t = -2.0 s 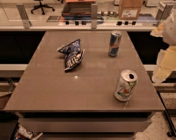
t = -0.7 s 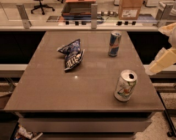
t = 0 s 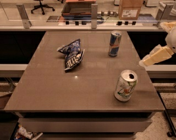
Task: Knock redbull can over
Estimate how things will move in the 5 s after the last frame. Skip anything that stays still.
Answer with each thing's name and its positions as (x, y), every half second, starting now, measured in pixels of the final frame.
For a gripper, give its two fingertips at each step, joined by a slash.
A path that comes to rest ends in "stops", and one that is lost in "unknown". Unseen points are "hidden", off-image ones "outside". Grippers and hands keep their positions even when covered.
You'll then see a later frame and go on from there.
robot gripper: (141, 63)/(161, 24) (140, 62)/(160, 24) (136, 53)/(158, 20) (131, 46)/(153, 17) (126, 42)/(146, 17) (122, 43)/(141, 22) (118, 45)/(136, 27) (113, 47)/(131, 30) (110, 48)/(128, 32) (108, 49)/(124, 34) (107, 48)/(120, 36)

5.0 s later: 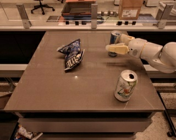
blue and silver Red Bull can: (115, 44) (114, 44) (112, 44) (113, 43) (116, 39) (119, 36) (121, 35) (122, 38) (122, 42) (122, 46) (121, 50)
robot gripper: (107, 48)/(120, 36) (107, 46)/(117, 37) (107, 45)/(115, 38) (108, 42)/(114, 37) (111, 39)/(116, 33) (114, 36)/(118, 29) (116, 35)/(120, 28) (116, 38)/(120, 31) (115, 43)/(119, 36) (114, 48)/(118, 41) (112, 52)/(116, 45)

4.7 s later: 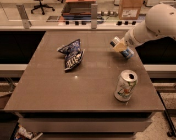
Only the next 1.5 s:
blue and silver Red Bull can: (122, 48) (120, 51) (117, 52) (117, 52)
robot gripper: (114, 49)/(118, 43) (111, 53)/(115, 47) (109, 55)/(112, 49) (108, 55)/(112, 49)

